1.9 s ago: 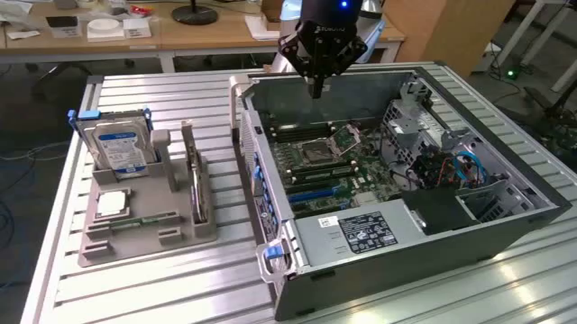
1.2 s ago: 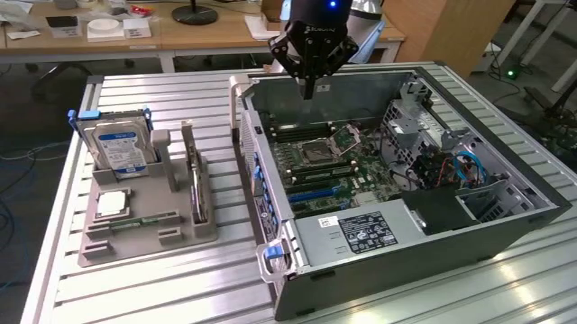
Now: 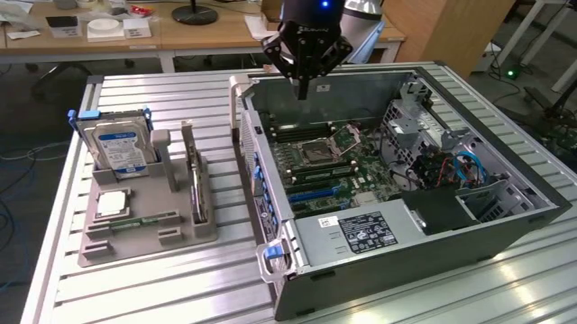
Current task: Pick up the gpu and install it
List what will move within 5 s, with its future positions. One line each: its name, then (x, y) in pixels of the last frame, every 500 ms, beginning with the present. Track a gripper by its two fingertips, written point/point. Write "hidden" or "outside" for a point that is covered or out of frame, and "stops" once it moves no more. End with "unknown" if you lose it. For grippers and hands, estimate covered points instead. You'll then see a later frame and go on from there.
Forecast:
gripper: (300, 97)/(299, 97) (298, 97)/(297, 97) (296, 97)/(295, 98) (293, 98)/(293, 98) (291, 98)/(291, 98) (289, 98)/(288, 98) (287, 98)/(286, 98) (283, 99)/(283, 99) (281, 99)/(281, 99) stops

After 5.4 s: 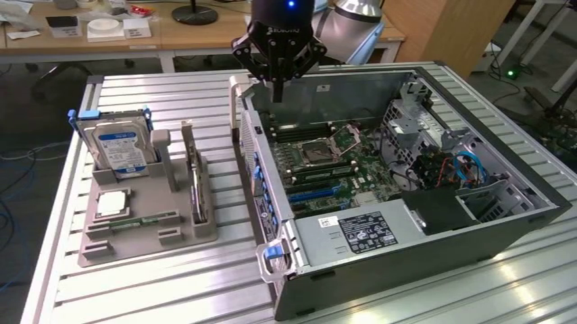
gripper: (275, 100)/(275, 100) (273, 100)/(273, 100) (270, 100)/(270, 100) (268, 101)/(268, 101) (267, 101)/(266, 101) (265, 101)/(265, 101) (262, 102)/(262, 102) (257, 102)/(257, 102) (254, 103)/(253, 103) (250, 103)/(250, 103) (248, 103)/(248, 103)

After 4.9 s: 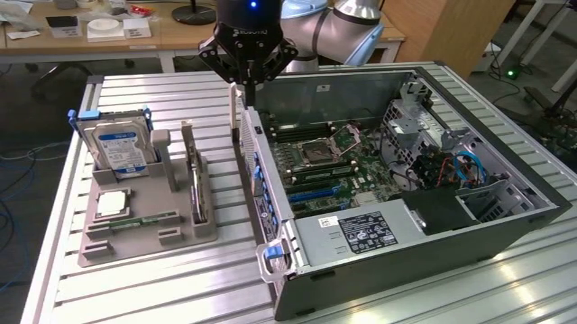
gripper: (249, 103)/(248, 103) (247, 104)/(247, 104) (247, 103)/(247, 104) (247, 103)/(247, 104) (245, 104)/(245, 104) (239, 104)/(239, 104) (235, 105)/(235, 105) (231, 106)/(230, 106) (226, 107)/(226, 107) (222, 108)/(221, 108) (218, 110)/(218, 110)

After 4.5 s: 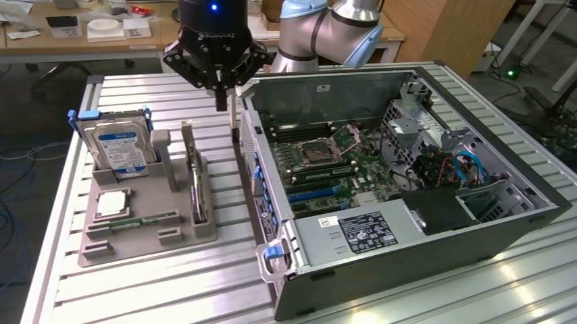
gripper: (222, 108)/(221, 108) (218, 110)/(218, 110) (215, 111)/(214, 111) (211, 113)/(211, 113) (208, 114)/(208, 114) (205, 115)/(204, 115) (202, 117)/(201, 117) (198, 119)/(198, 119) (194, 121)/(194, 121) (191, 122)/(190, 122) (186, 124)/(185, 124)

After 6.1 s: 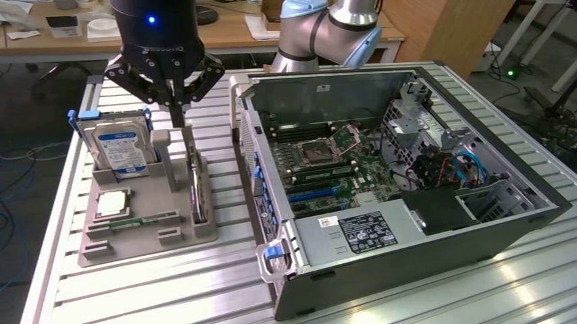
gripper: (179, 125)/(179, 125) (179, 125)/(179, 125) (179, 125)/(179, 125) (184, 124)/(174, 125) (190, 124)/(168, 125) (198, 122)/(160, 124) stops

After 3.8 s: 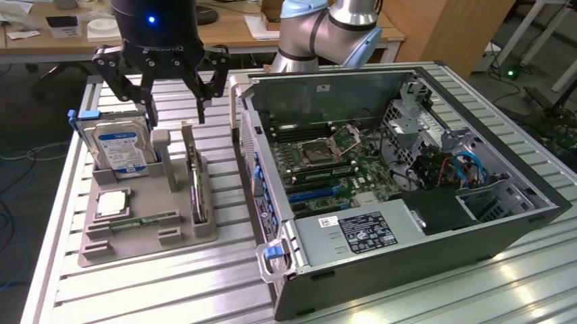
gripper: (200, 121)/(157, 123) (200, 119)/(158, 121) (201, 121)/(159, 123) (202, 125)/(162, 127) (203, 128)/(163, 131) (203, 132)/(164, 135) (204, 135)/(164, 137) (204, 137)/(165, 140) (205, 141)/(166, 143) (205, 145)/(167, 148) (206, 149)/(168, 152)

